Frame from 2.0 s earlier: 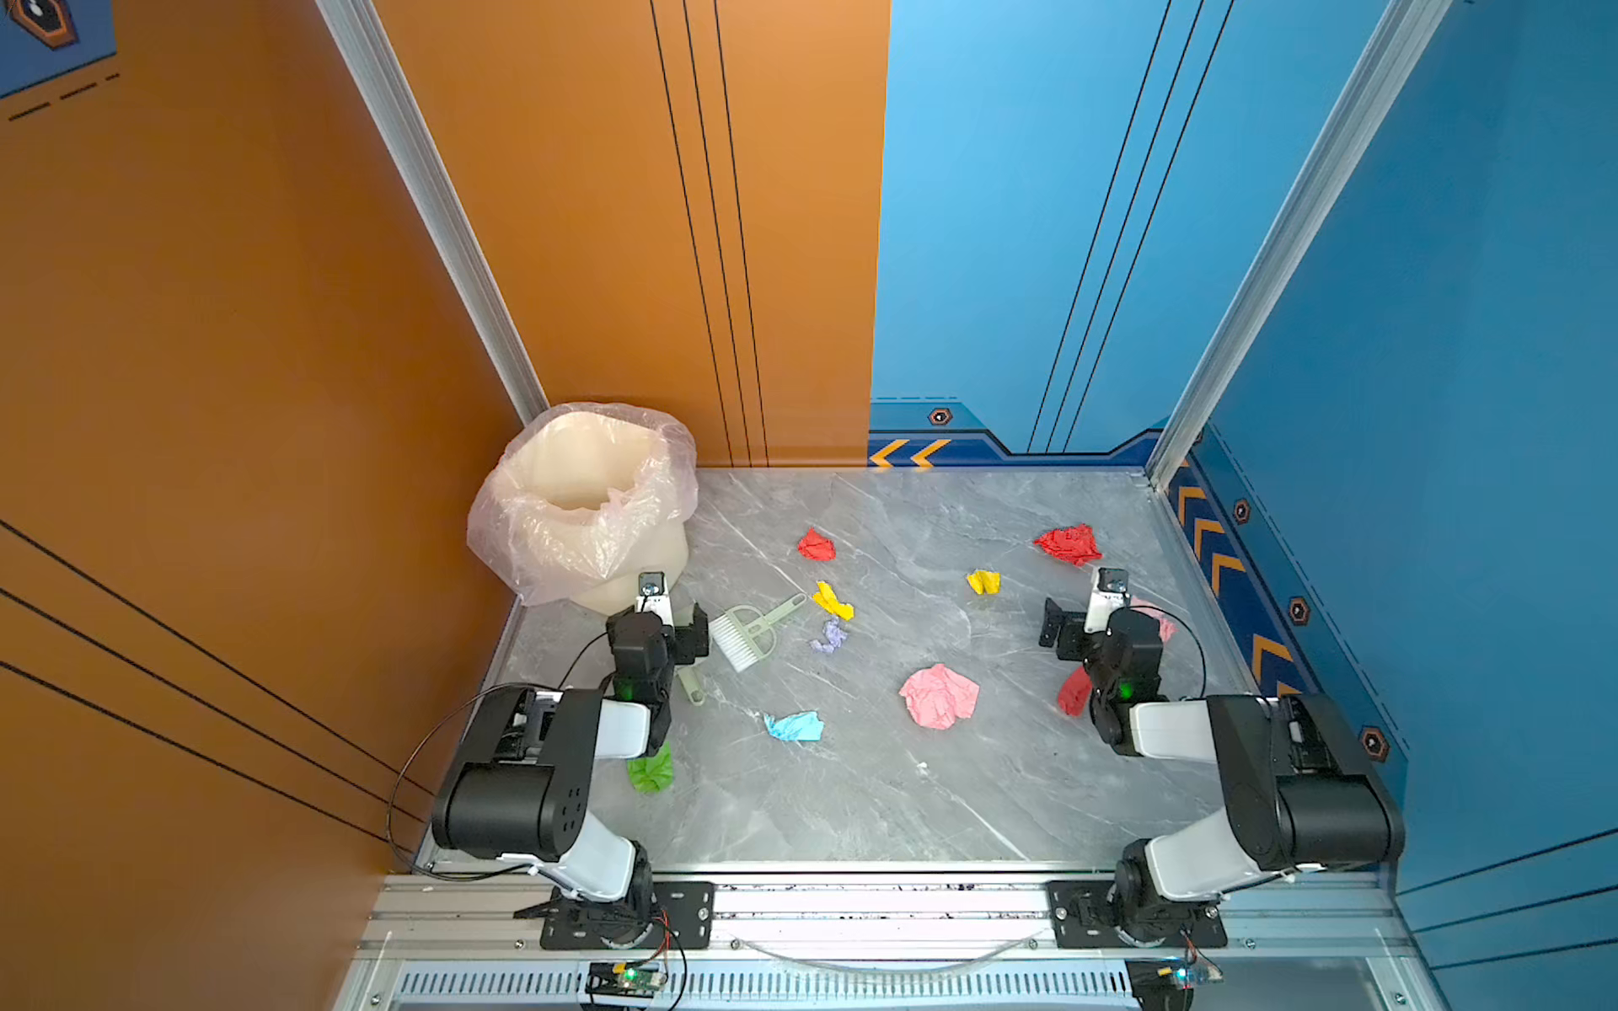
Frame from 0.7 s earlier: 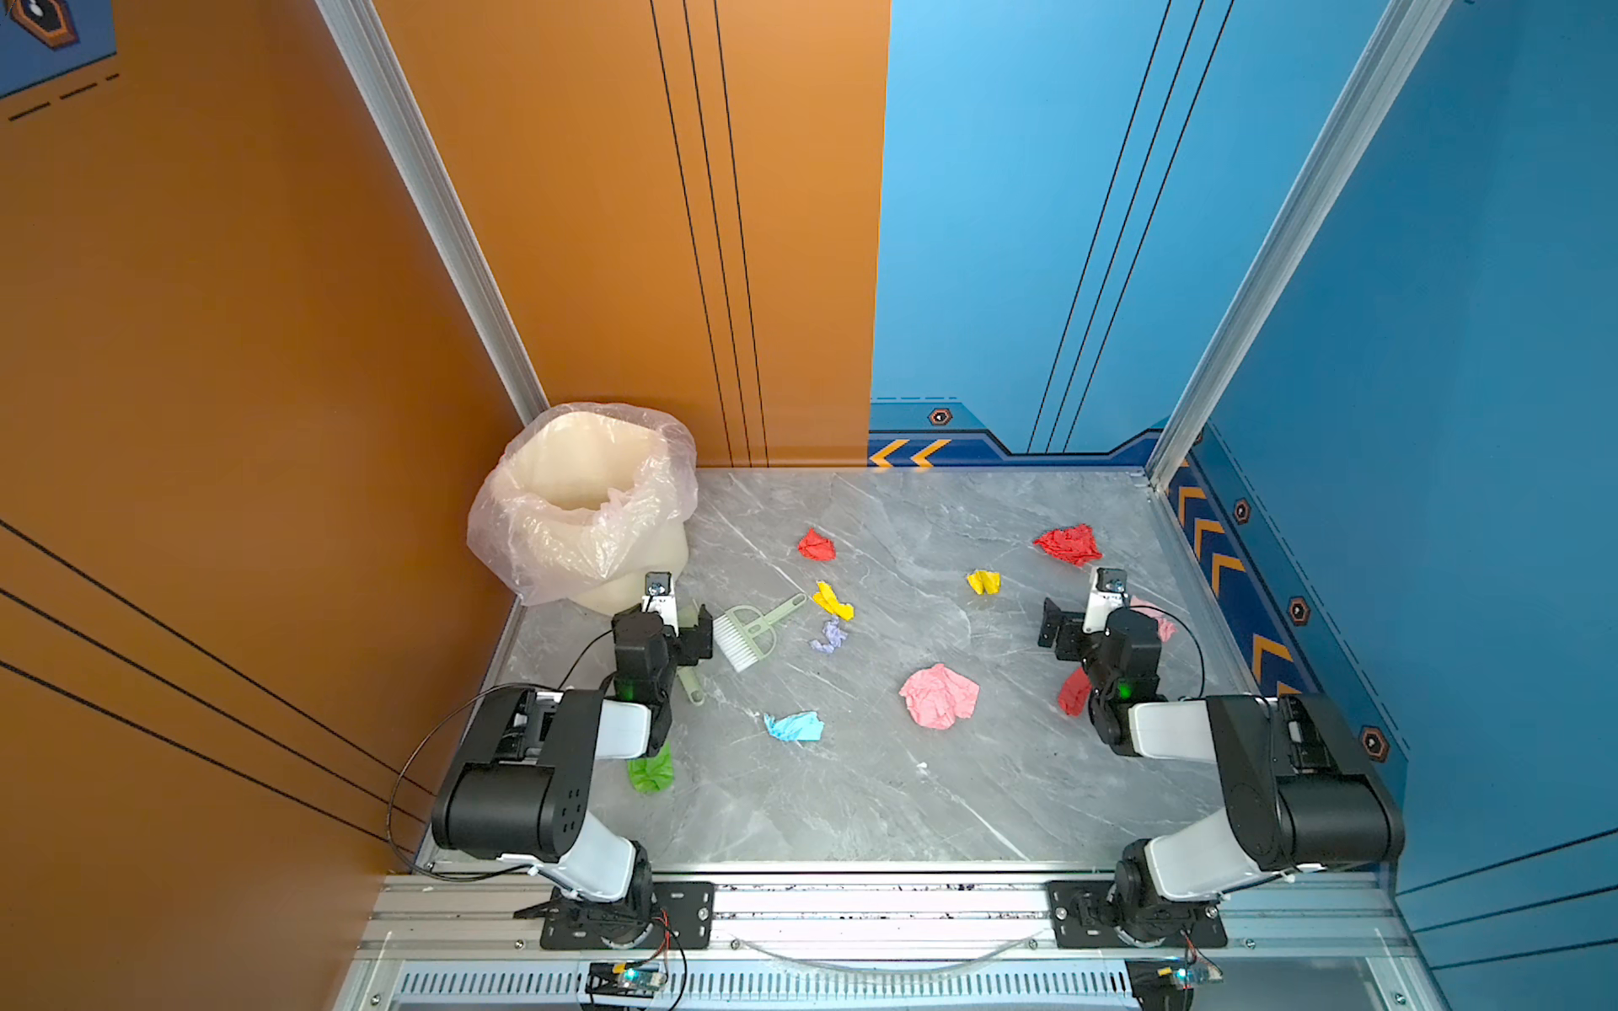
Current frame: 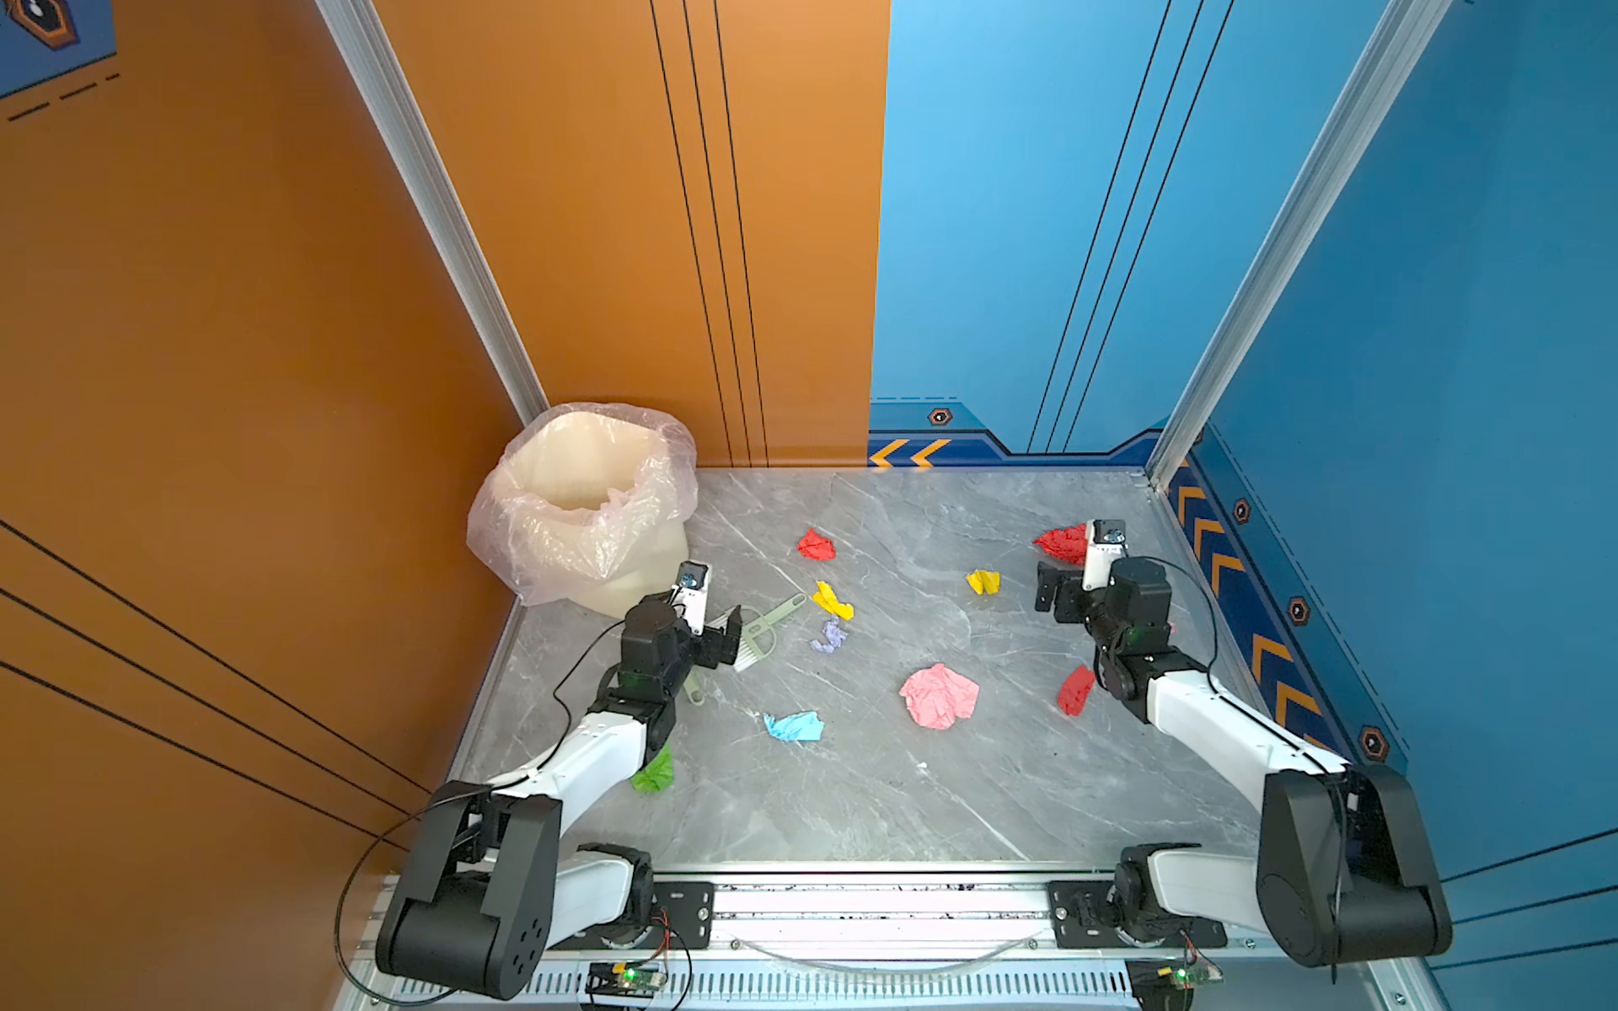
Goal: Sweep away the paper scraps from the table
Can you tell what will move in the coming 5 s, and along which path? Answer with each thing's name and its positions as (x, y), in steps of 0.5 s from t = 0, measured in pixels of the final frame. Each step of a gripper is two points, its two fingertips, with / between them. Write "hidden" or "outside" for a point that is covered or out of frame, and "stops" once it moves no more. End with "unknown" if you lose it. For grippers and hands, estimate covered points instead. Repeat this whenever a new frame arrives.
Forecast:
robot's left gripper: (681, 595)/(740, 610) (723, 587)/(774, 617) (742, 597)/(785, 634) (730, 603)/(770, 643) (729, 601)/(765, 641) (736, 605)/(768, 643) (741, 610)/(769, 644) stops
robot's right gripper: (1040, 565)/(1104, 565) (997, 588)/(1057, 576) (986, 602)/(1045, 585) (986, 601)/(1045, 584) (982, 608)/(1040, 590) stops

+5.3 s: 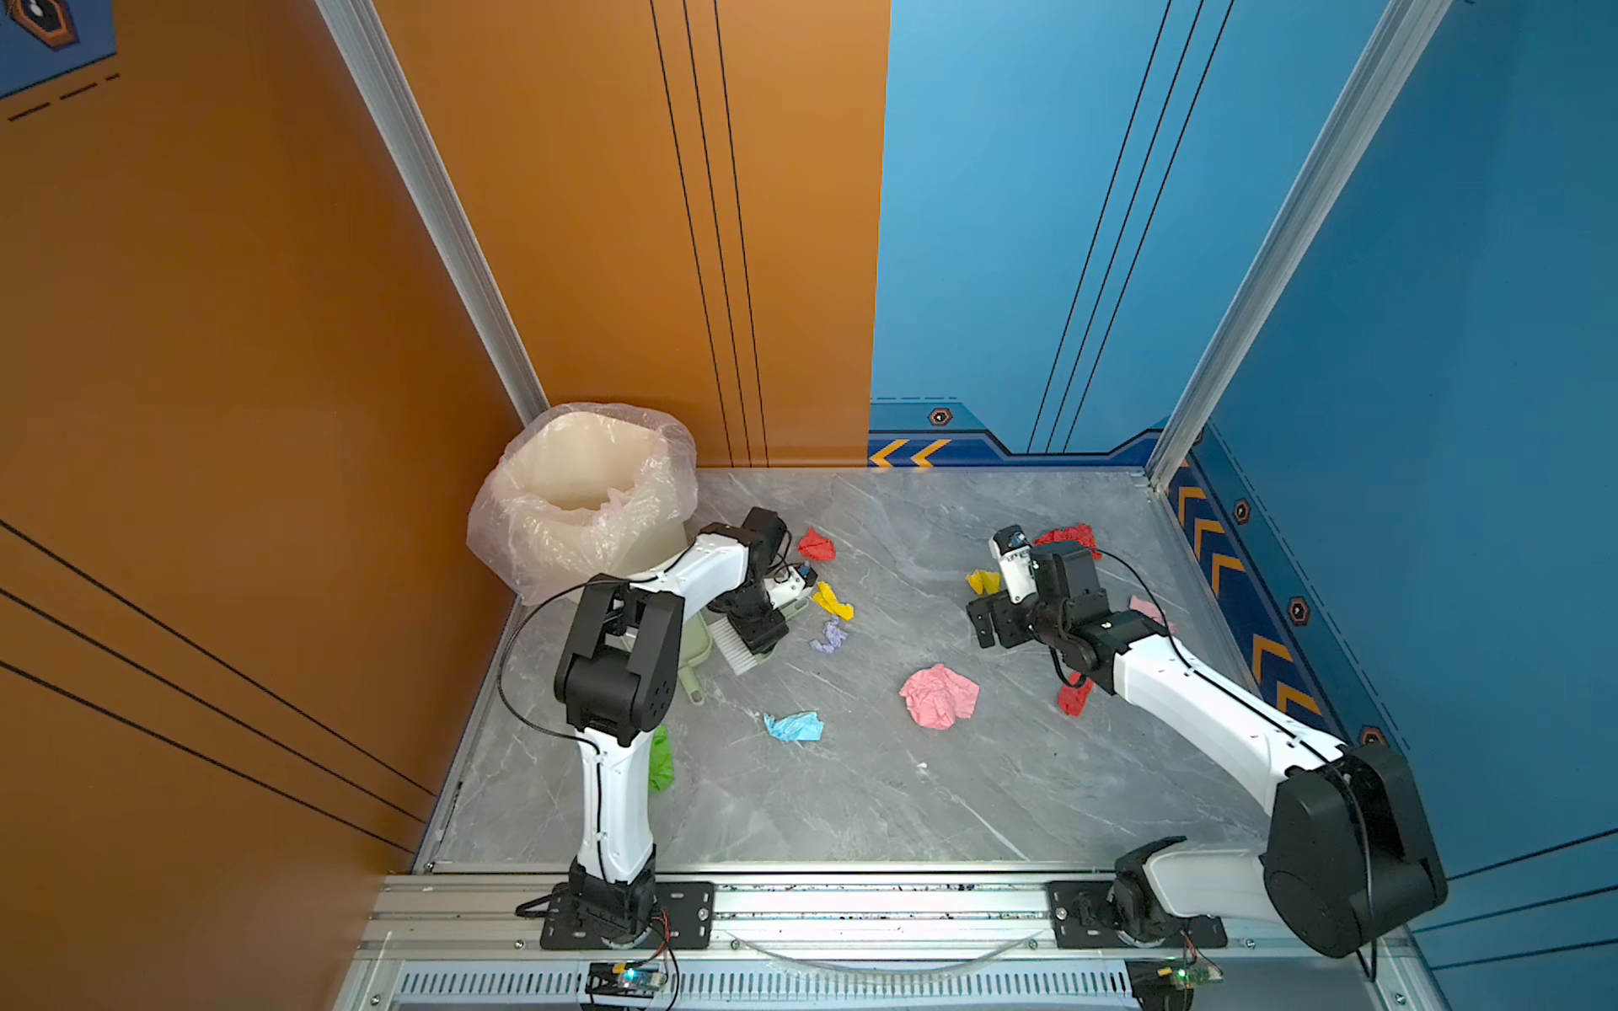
pale green hand brush: (753, 632) (753, 632) (753, 632) (755, 634) (756, 637) (762, 637) (780, 627) (811, 612) (837, 599) (847, 602) (852, 602)
robot's left gripper: (747, 622)/(769, 651) (749, 623)/(769, 651) (753, 626)/(769, 651) (754, 628)/(768, 651) (757, 635)/(764, 647) (764, 636)/(771, 647) (778, 622)/(785, 633) (808, 600)/(814, 611) (829, 594)/(834, 605) (841, 597)/(844, 608) (846, 597)/(848, 608)
robot's right gripper: (969, 610)/(1026, 589) (967, 611)/(1024, 589) (964, 613)/(1020, 590) (961, 614)/(1017, 589) (959, 614)/(1015, 588) (956, 619)/(1009, 587) (930, 622)/(973, 584) (909, 620)/(936, 577) (897, 611)/(910, 567) (880, 597)/(886, 561) (867, 589)/(870, 551)

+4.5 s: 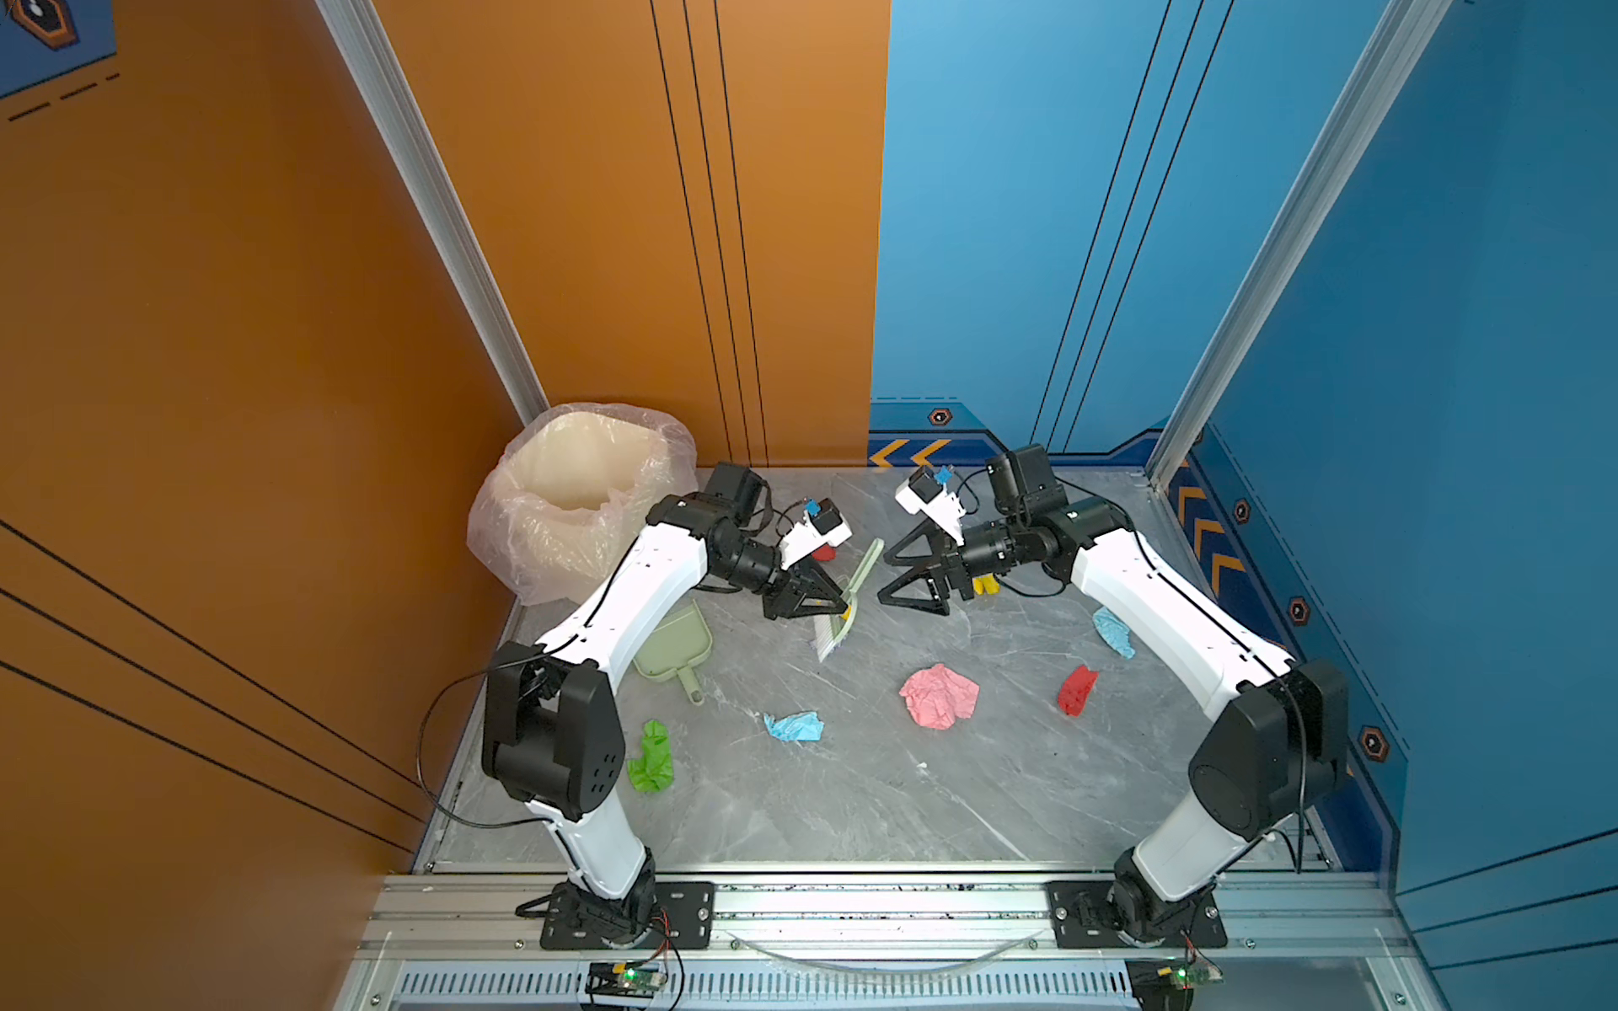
robot's right gripper: (881, 597)/(886, 561) (867, 589)/(870, 551) (854, 594)/(856, 557) (851, 595)/(853, 564) (854, 597)/(857, 570) (858, 608)/(861, 581) (857, 605)/(860, 579) (856, 609)/(858, 585) stops

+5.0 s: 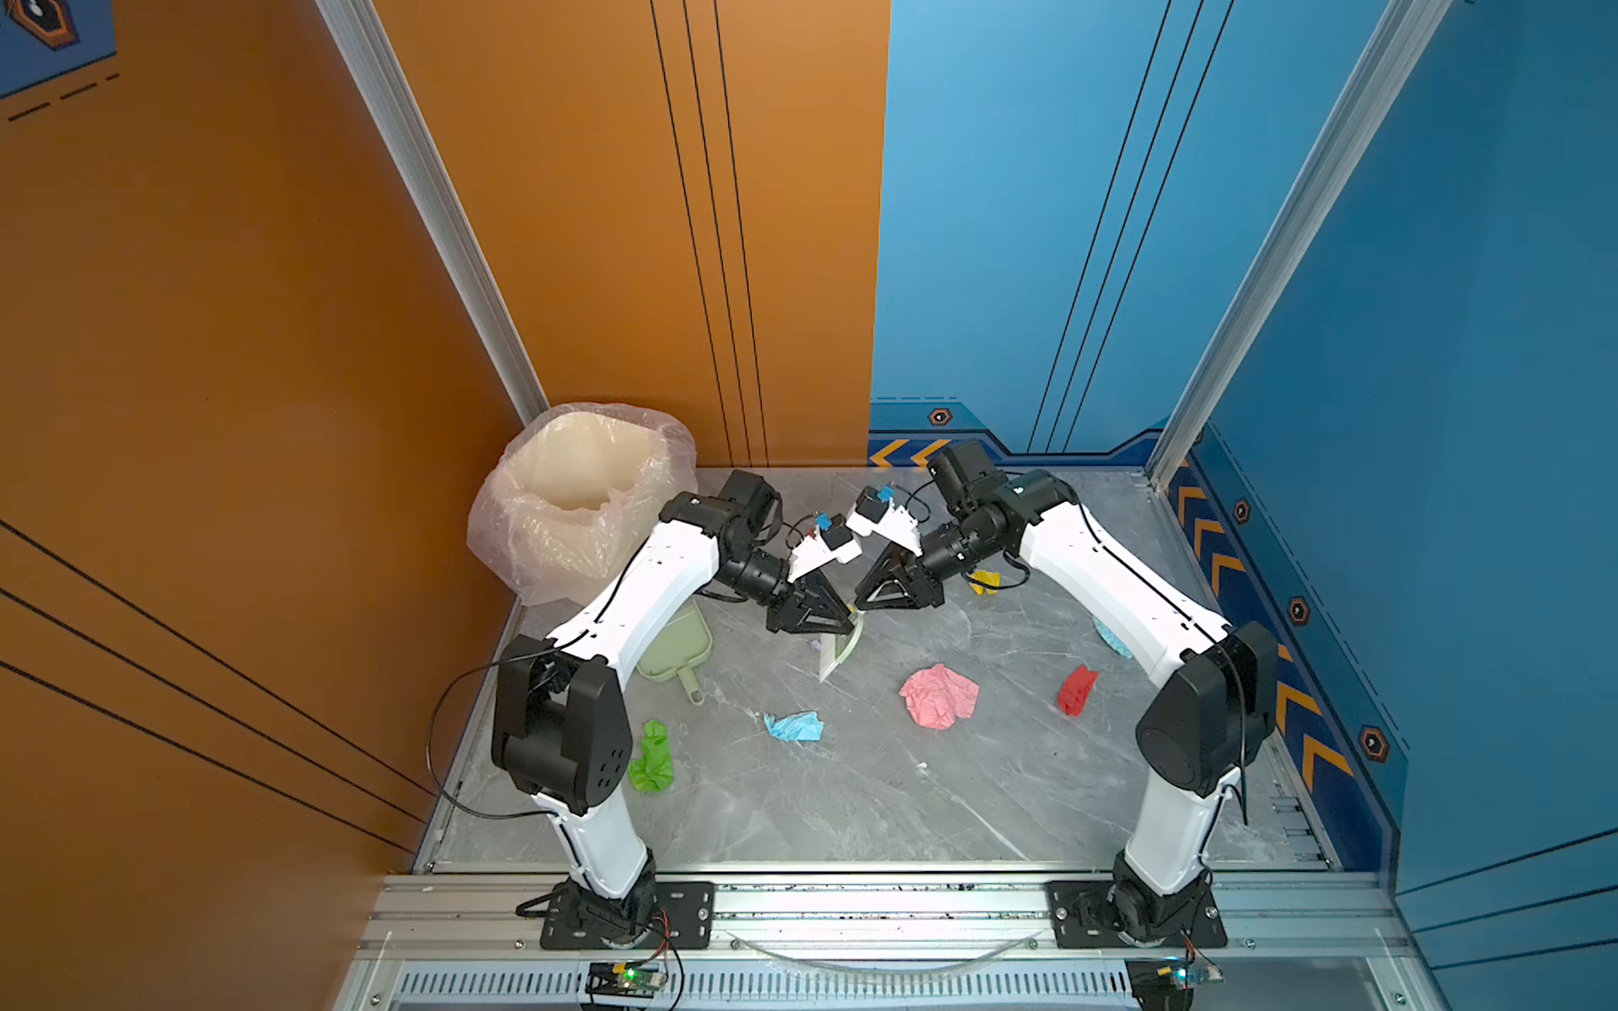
pale green hand brush: (852, 622) (852, 622) (852, 622) (860, 628) (866, 615) (862, 598) (854, 594) stops
robot's left gripper: (850, 619)/(851, 630) (847, 616)/(849, 630) (837, 604)/(846, 645) (806, 595)/(827, 635) (742, 599)/(789, 630) (665, 654)/(728, 643) (657, 702)/(716, 669) (656, 711)/(711, 674) (660, 711)/(712, 677) (673, 698)/(711, 675) (670, 690)/(703, 670)

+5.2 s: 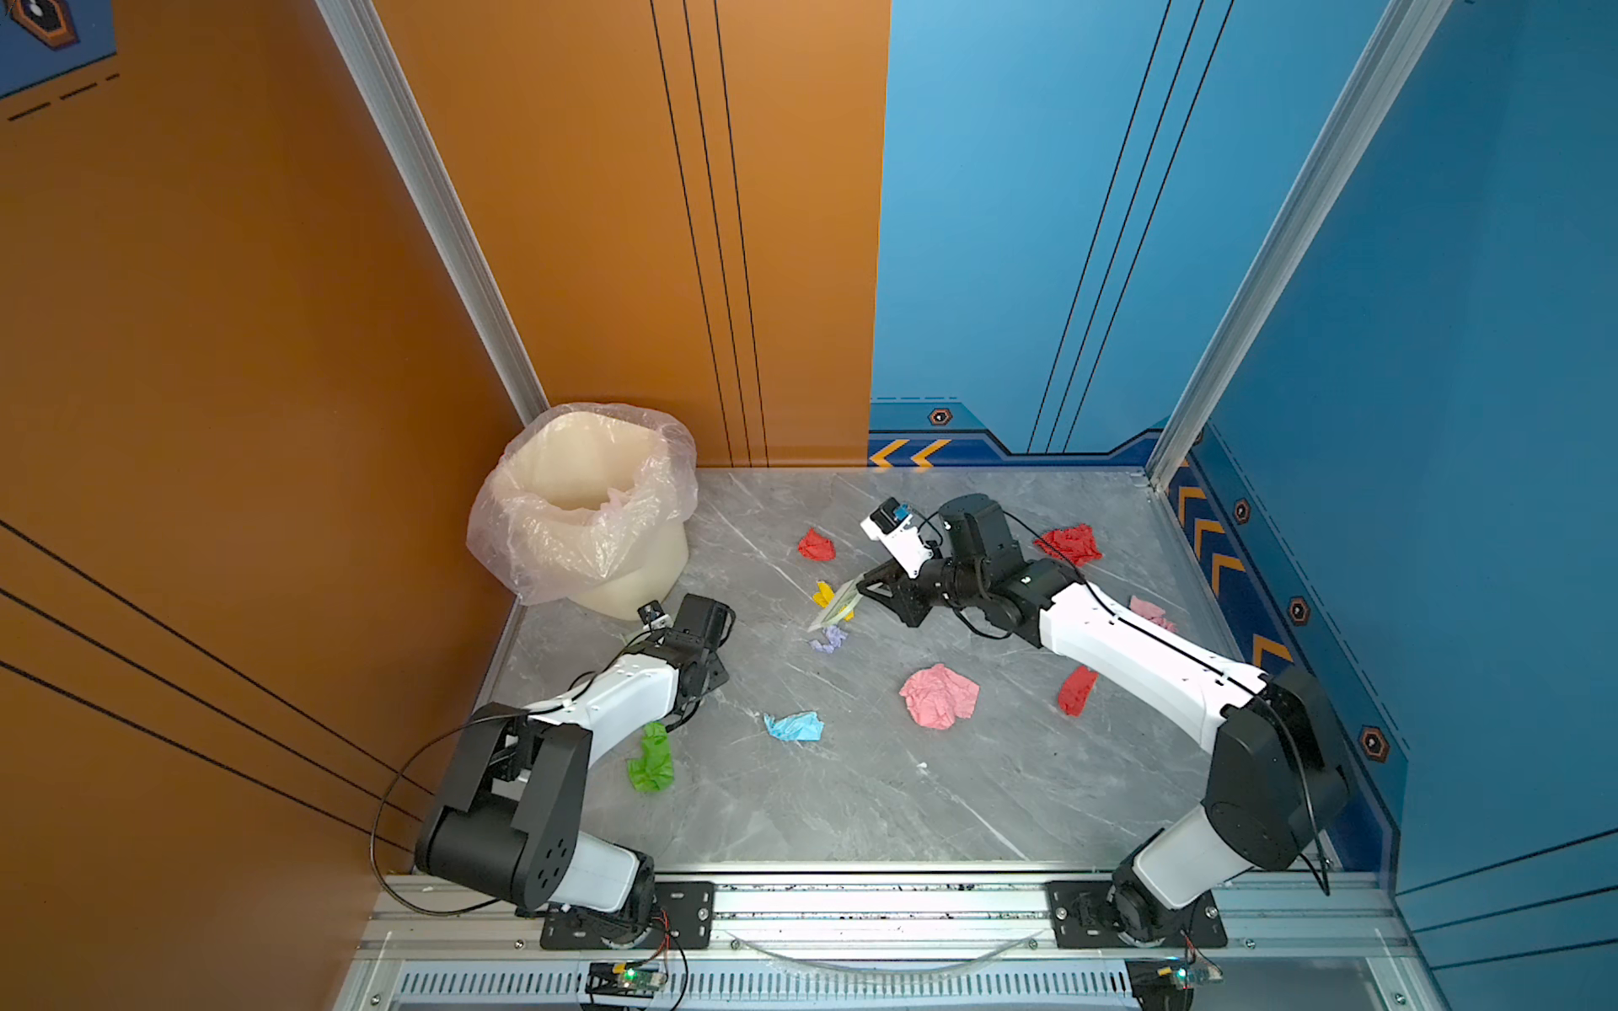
pale green hand brush: (847, 596) (847, 596) (847, 596) (834, 615) (792, 668) (735, 713) (695, 744) (684, 752) (698, 753) (761, 687) (799, 627)
green paper scrap: (652, 758) (652, 758) (652, 758) (652, 758) (652, 758) (652, 758) (652, 758) (652, 758) (660, 748) (731, 675) (769, 647)
robot's right gripper: (860, 587)/(866, 580) (860, 586)/(866, 580) (860, 586)/(866, 580) (855, 597)/(861, 591) (802, 667)/(806, 658) (753, 707)/(758, 697) (715, 743)/(719, 732) (700, 747)/(704, 737) (718, 753)/(723, 743) (775, 694)/(781, 685) (811, 633)/(818, 626)

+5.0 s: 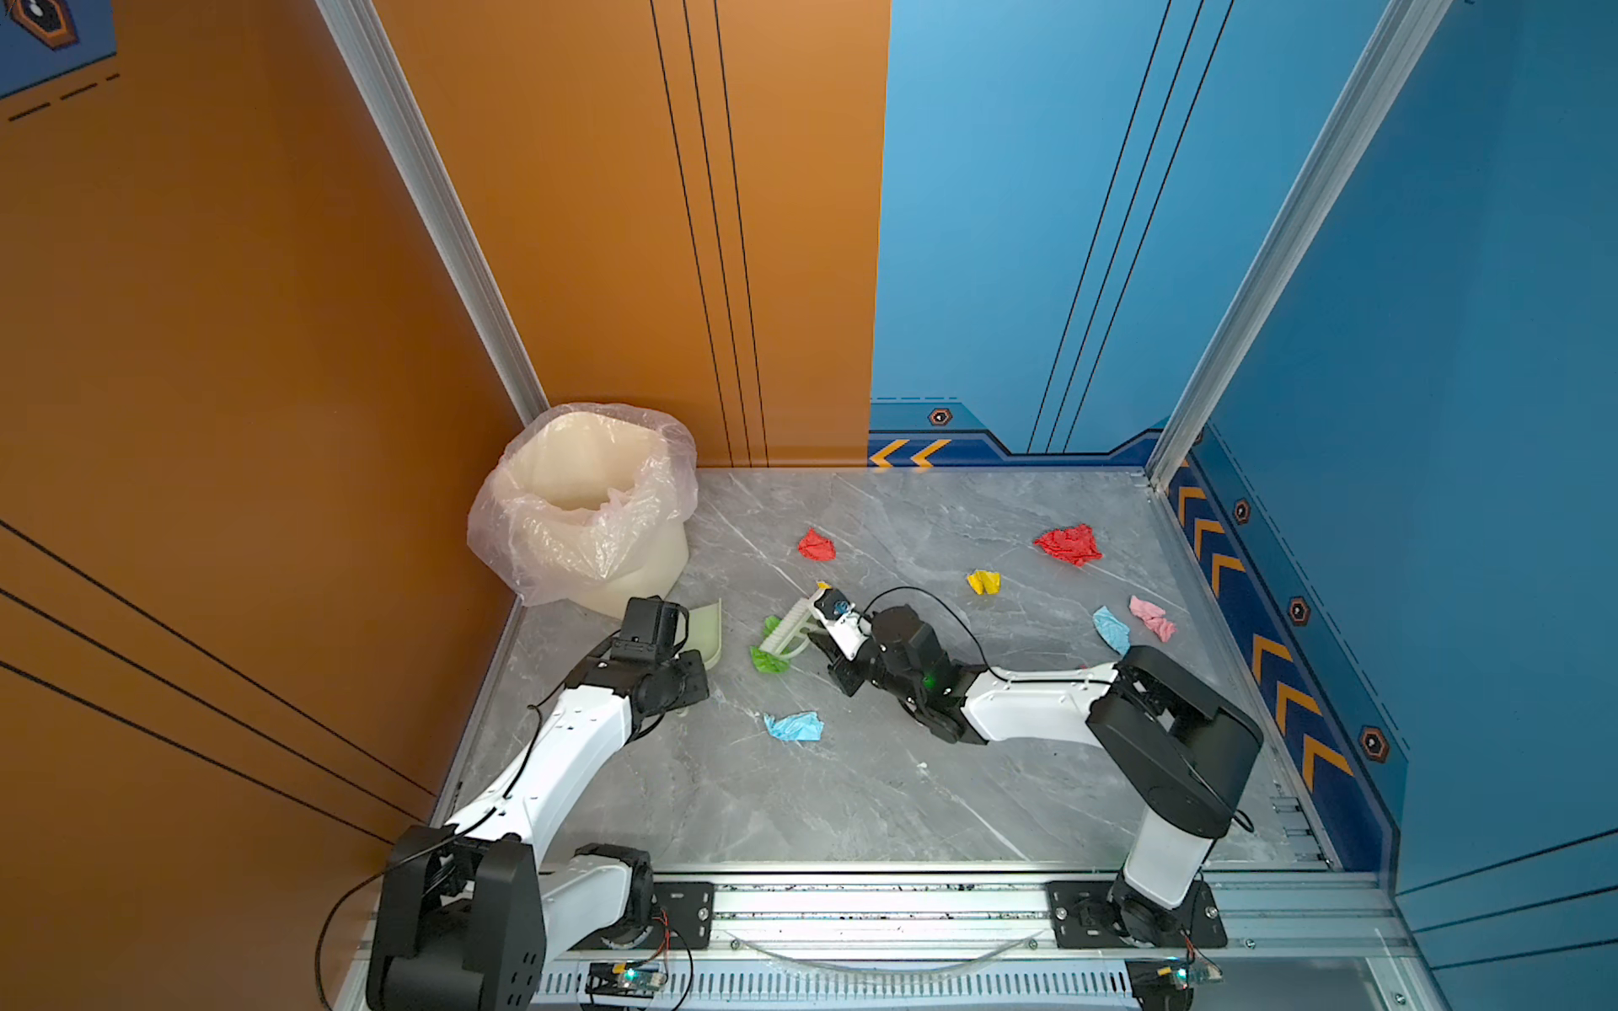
pale green hand brush: (799, 627) (786, 566) (813, 597) (821, 620) (814, 636) (802, 641) (792, 638) (784, 646) (771, 667) (769, 679) (779, 645)
pale green dustpan: (685, 645) (705, 660) (716, 678) (719, 687) stops
green paper scrap: (769, 647) (769, 645) (769, 645) (769, 645) (769, 645) (770, 649) (763, 655) (757, 662) (749, 686) stops
robot's left gripper: (682, 686)/(695, 682) (701, 704)/(713, 699) (711, 721)/(724, 717) (704, 738)/(717, 735) (699, 739)/(713, 736) (708, 742)/(722, 740) stops
robot's right gripper: (811, 634)/(818, 626) (799, 569)/(807, 563) (824, 595)/(831, 589) (829, 617)/(836, 610) (825, 623)/(832, 615) (811, 626)/(818, 618) (802, 620)/(808, 612) (794, 627)/(800, 619) (781, 645)/(787, 637) (776, 671)/(780, 662) (795, 629)/(801, 621)

